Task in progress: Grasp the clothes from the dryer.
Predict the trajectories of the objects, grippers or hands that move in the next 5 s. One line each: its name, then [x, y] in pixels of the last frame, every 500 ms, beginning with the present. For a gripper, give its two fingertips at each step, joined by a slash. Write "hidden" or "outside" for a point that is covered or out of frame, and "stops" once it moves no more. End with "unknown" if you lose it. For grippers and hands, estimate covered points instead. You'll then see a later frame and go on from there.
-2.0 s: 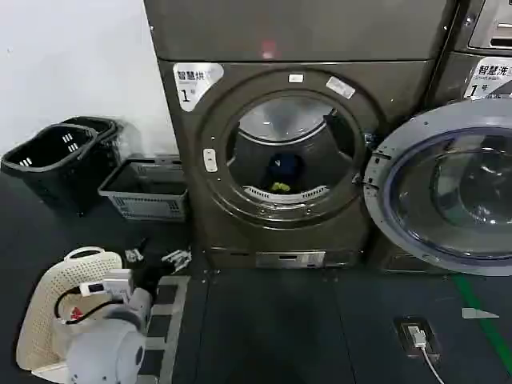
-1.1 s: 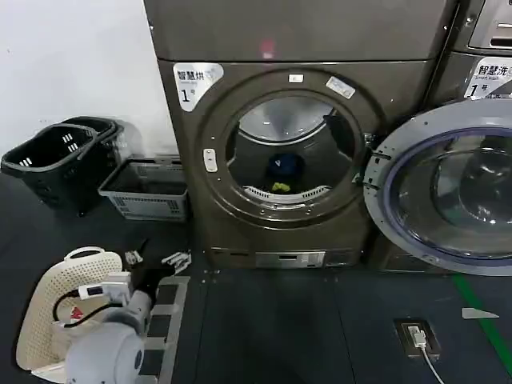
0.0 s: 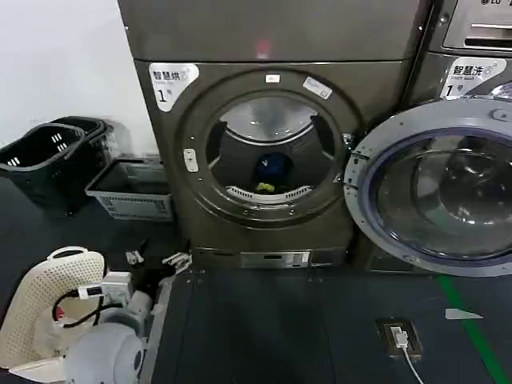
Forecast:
black and yellow garment: [267, 187] [254, 187] [246, 187] [237, 187] [228, 188] [222, 188] [222, 192] [221, 199] [219, 211] [218, 223] [217, 236]

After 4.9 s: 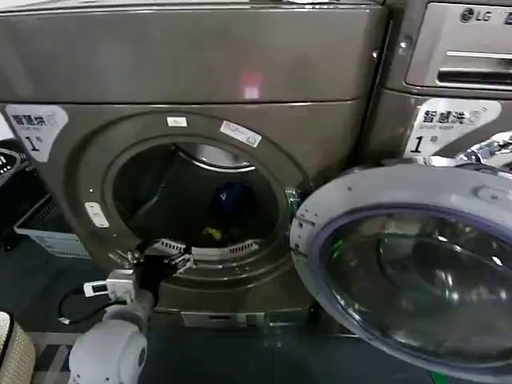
black and yellow garment: [218, 234] [216, 249] [213, 266] [211, 273] [209, 277] [209, 277] [209, 277] [210, 277] [223, 274] [224, 269] [225, 253]
robot's left gripper: [161, 233]/[191, 235] [163, 233]/[193, 235] [168, 226]/[196, 228] [186, 220]/[211, 229] [204, 224]/[216, 247] [211, 235]/[210, 261] [215, 240]/[212, 266] [223, 258]/[222, 270] [229, 267]/[229, 267] [233, 264]/[233, 264] [236, 209]/[236, 209]

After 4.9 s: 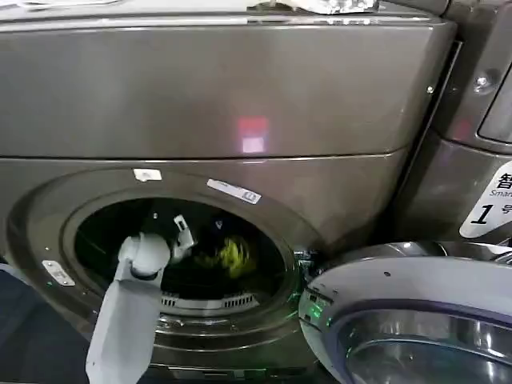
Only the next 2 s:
black and yellow garment: [226, 258] [222, 235] [214, 233] stops
robot's left gripper: [238, 223]/[238, 223] [209, 171]/[209, 171] [186, 162]/[186, 162] stops

